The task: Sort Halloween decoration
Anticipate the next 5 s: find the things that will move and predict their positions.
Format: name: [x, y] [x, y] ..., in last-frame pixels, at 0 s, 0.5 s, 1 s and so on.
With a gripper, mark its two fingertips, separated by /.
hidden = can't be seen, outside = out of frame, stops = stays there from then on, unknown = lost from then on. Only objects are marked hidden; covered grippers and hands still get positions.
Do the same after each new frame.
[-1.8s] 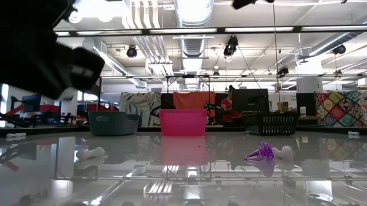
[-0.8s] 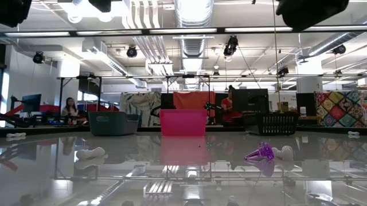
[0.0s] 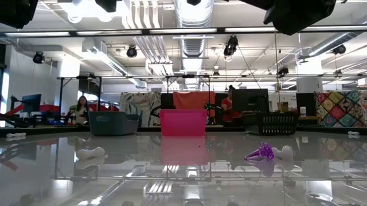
robot's left gripper: outside outside [145, 0]/outside [142, 34]/[140, 23] [142, 36]/[140, 24] [142, 39]/[139, 27] [142, 39]/[139, 27] [142, 39]/[140, 27] [142, 39]/[140, 27] [145, 31]/[144, 19] [145, 31]/[143, 19]
robot's right gripper: outside outside outside [254, 91]/[254, 91] [261, 102]/[265, 101] [196, 52]/[199, 54] [179, 17]/[181, 20] [206, 49]/[208, 52] [240, 54]/[241, 57] [260, 37]/[261, 43] [288, 35]/[288, 42]

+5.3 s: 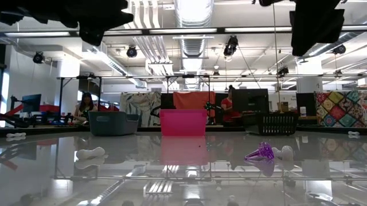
robot's left gripper: [133, 17]/[129, 6] [113, 11]/[107, 0] [113, 11]/[108, 2] [114, 13]/[110, 4] [115, 13]/[110, 5] [115, 7]/outside outside outside outside [111, 20]/[108, 11] [107, 65]/[101, 56]
robot's right gripper: [298, 46]/[298, 53] outside outside outside outside [201, 71]/[201, 71] [138, 65]/[138, 65] [124, 89]/[124, 89] [123, 94]/[127, 96] [158, 79]/[163, 81] [185, 32]/[187, 39]

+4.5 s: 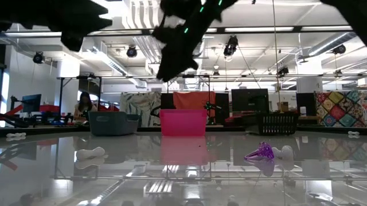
white toy bone: [91, 153] [91, 153] [91, 153] [91, 153] [90, 153] [88, 154] [137, 71] hidden hidden hidden hidden
robot's left gripper: [111, 20]/[108, 11] [107, 65]/[101, 56] [80, 118]/[77, 108] [88, 123]/[92, 116] [99, 153]/[105, 156] [101, 156]/[101, 156] [146, 82]/[146, 82] outside outside outside outside
robot's right gripper: [158, 79]/[163, 81] [185, 32]/[187, 39] [245, 33]/[243, 39] [308, 26]/[299, 35] [317, 42]/[309, 50] [339, 35]/[324, 50] [298, 32]/[288, 43] outside outside/[185, 6] outside outside

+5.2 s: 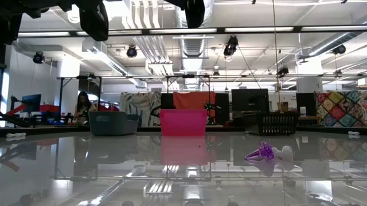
white toy bone: [286, 151] [286, 151] [286, 151] [286, 151] [286, 151] [286, 151] [286, 151] [286, 151] [286, 151] [287, 151] [283, 137]
robot's left gripper: outside outside outside [132, 33]/[131, 16] [140, 27]/[143, 12] [139, 17]/[142, 3] [140, 22]/[143, 9] [140, 32]/[147, 22] [145, 16]/[152, 5] stops
robot's right gripper: outside outside [146, 7]/[146, 7] [216, 87]/[216, 87] [261, 106]/[261, 106] [258, 110]/[262, 109] [250, 88]/[252, 91] [302, 81]/[295, 86] [295, 110]/[281, 111] [296, 139]/[281, 137] [295, 159]/[291, 158]

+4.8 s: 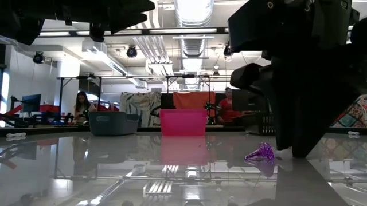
white toy bone: [284, 154] [283, 154] [282, 153] [282, 153] [282, 153] [282, 153] [282, 153] [282, 153] [283, 154] [286, 154] [296, 152]
purple plastic ring: [261, 152] [261, 152] [261, 152] [261, 152] [261, 152] [261, 152] [261, 152] [263, 152] [266, 153] [268, 153] [271, 153]
white toy bone: [288, 151] [276, 115] [270, 93] hidden hidden hidden hidden hidden hidden hidden hidden
robot's left gripper: [146, 16]/[153, 6] [147, 17]/[153, 7] [150, 15]/[156, 5] [161, 16]/[157, 4] [167, 40]/[160, 31] [171, 42]/[162, 28] [227, 86]/[231, 84] [246, 122]/[259, 127] [261, 143]/[277, 150] [262, 149]/[265, 151] [245, 128]/[247, 130]
robot's right gripper: [298, 157]/[287, 155] [297, 147]/[296, 146] [258, 84]/[257, 84] [253, 102]/[253, 102] [255, 111]/[258, 110] [247, 81]/[250, 82] [253, 55]/[255, 56] [253, 49]/[256, 52] [252, 49]/[255, 51] [251, 47]/[254, 50] [252, 45]/[255, 48]

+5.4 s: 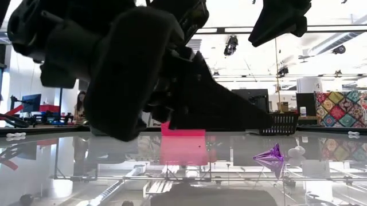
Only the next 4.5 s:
white toy bone: [296, 152] [296, 152] [308, 150] [316, 149] stops
robot's left gripper: [265, 112]/[268, 114] [272, 132]/[279, 139] [275, 143]/[275, 143] [273, 139]/[273, 139] [243, 59]/[243, 59] outside outside outside outside outside
robot's right gripper: [251, 43]/[254, 46] [252, 43]/[254, 46] [252, 43]/[254, 47] [260, 36]/[261, 40] outside outside outside outside outside outside

